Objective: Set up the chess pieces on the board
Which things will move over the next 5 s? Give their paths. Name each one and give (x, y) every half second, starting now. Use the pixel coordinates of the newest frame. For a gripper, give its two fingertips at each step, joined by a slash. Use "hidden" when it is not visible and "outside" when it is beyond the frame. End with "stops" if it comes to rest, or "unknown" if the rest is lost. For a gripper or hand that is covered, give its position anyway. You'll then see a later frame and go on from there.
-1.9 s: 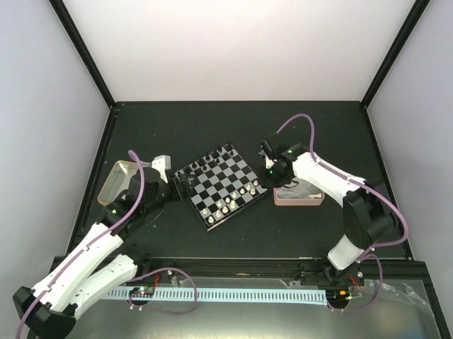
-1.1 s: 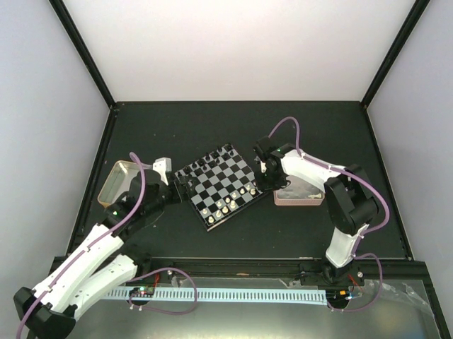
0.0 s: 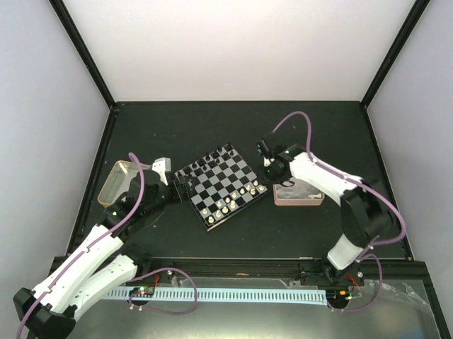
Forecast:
left gripper: (194, 178)/(196, 186) (196, 178)/(197, 185) (198, 179)/(198, 185) (198, 179)/(199, 184) (198, 179)/(199, 184) (199, 179)/(200, 184) (200, 179)/(200, 184) (201, 180)/(201, 184) (206, 180)/(206, 184) (217, 181)/(217, 185) (229, 184)/(229, 187)
right gripper: (263, 178)/(268, 182) (283, 172)/(289, 174) (294, 168)/(300, 170) (295, 169)/(303, 171) (296, 168)/(305, 170) (297, 168)/(305, 170) (299, 167)/(305, 169) (299, 167)/(305, 169) (295, 168)/(299, 170) (278, 173)/(280, 176) (256, 181)/(257, 184)

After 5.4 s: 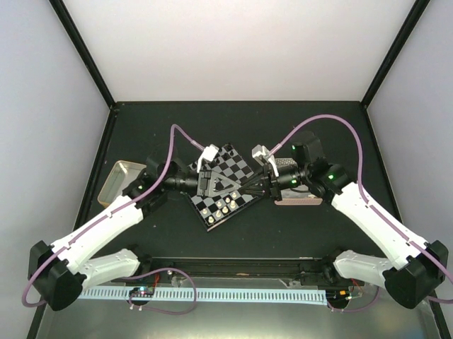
white pawn: (239, 187) (240, 188) (231, 190) (215, 194) hidden hidden hidden (213, 208) stops
white bishop: (314, 196) (314, 196) hidden hidden hidden hidden hidden hidden (314, 196) (318, 193) (326, 185)
white knight: hidden hidden hidden hidden hidden hidden hidden hidden (319, 196) (322, 191) (327, 182)
left gripper: (239, 185)/(239, 189) (241, 186)/(241, 189) (231, 187)/(230, 190) (215, 193)/(213, 197) (214, 201)/(211, 204) (216, 205)/(211, 208) (214, 202)/(209, 205) (209, 193)/(204, 198) (200, 179)/(198, 188) stops
right gripper: (240, 186)/(240, 190) (241, 187)/(241, 191) (252, 183)/(249, 194) (264, 182)/(264, 192) (268, 179)/(268, 191) (268, 179)/(268, 191) (274, 175)/(274, 185) (286, 165)/(286, 173) (295, 154)/(300, 162) (294, 156)/(300, 164) (287, 161)/(291, 168)

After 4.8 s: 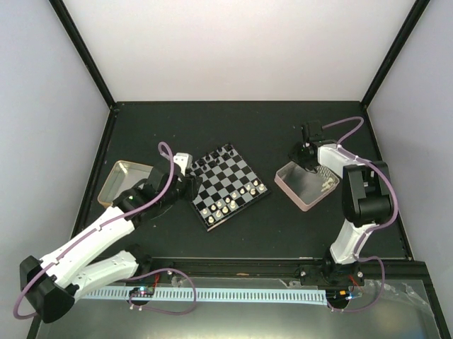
pink metal tin: (307, 182) (305, 191) stops
white bishop: (326, 186) (326, 185) hidden hidden hidden hidden (237, 182) (229, 181) (228, 177) (226, 173) (224, 172)
white knight: (330, 182) (321, 183) (319, 187) hidden hidden hidden hidden hidden hidden hidden hidden
left gripper: (201, 180)/(199, 189) (203, 184)/(201, 192) (204, 184)/(202, 192) (204, 184)/(202, 192) (205, 184)/(203, 192) (215, 182)/(212, 193) (234, 175)/(230, 183) (236, 178)/(234, 183) (232, 170)/(230, 176) (228, 165)/(226, 171) (225, 164)/(222, 171)
right gripper: (290, 155)/(295, 162) (284, 171)/(286, 178) (289, 175)/(292, 182) (299, 177)/(303, 183) (306, 177)/(311, 183) (295, 176)/(297, 180) (242, 185)/(241, 189) (232, 185)/(231, 189) (231, 177)/(230, 181) (229, 171)/(228, 174) (227, 170)/(227, 174)

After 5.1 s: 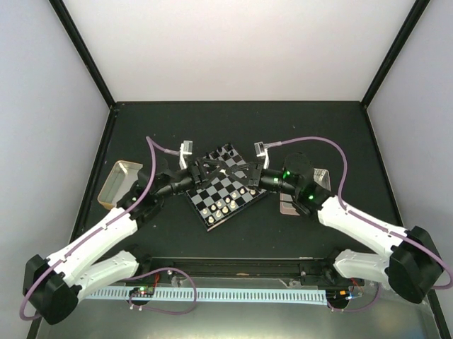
white bishop: (224, 172) (242, 188) hidden hidden hidden (239, 201) stops
left gripper: (224, 163)/(222, 172) (185, 175)/(187, 183) (174, 174)/(178, 185) (173, 172)/(178, 184) (173, 172)/(178, 184) (176, 172)/(180, 184) (183, 173)/(186, 184) (193, 175)/(194, 185) stops
right gripper: (226, 169)/(226, 174) (246, 185)/(246, 190) (242, 191)/(244, 195) (238, 197)/(241, 200) (236, 198)/(241, 201) (238, 193)/(244, 196) (266, 186)/(271, 190) (304, 183)/(309, 188) (302, 193)/(309, 198) (299, 190)/(306, 195) (298, 189)/(304, 193)

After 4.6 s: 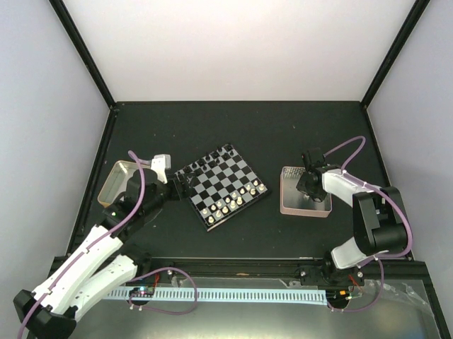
white knight: (306, 197) hidden hidden hidden (253, 181) (247, 187) (243, 192) (243, 191) (245, 184) hidden hidden
left gripper: (194, 175)/(195, 186) (196, 175)/(197, 185) (198, 174)/(199, 184) (202, 176)/(202, 185) (222, 178)/(222, 185) (240, 184)/(239, 189) (244, 188)/(242, 192) (244, 188)/(242, 191) (245, 180)/(243, 185) (250, 189)/(246, 193) (250, 191)/(245, 195)
right gripper: (298, 189)/(305, 194) (298, 189)/(304, 193) (298, 189)/(303, 193) (295, 186)/(299, 190) (272, 182)/(273, 186) (249, 188)/(249, 192) (245, 192)/(245, 197) (250, 189)/(248, 200) (273, 183)/(274, 194) (285, 184)/(285, 198) (286, 183)/(286, 198)

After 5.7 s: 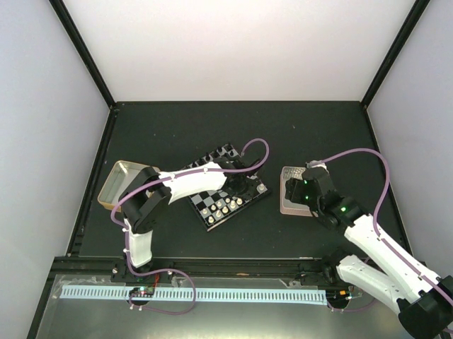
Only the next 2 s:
left gripper: (249, 195)/(244, 198) (250, 194)/(244, 198) (252, 188)/(245, 192) (217, 174)/(212, 190) (134, 170)/(157, 176)
right gripper: (287, 182)/(287, 197) (287, 182)/(287, 197) (287, 182)/(287, 197) (298, 173)/(297, 194) (342, 169)/(337, 195)

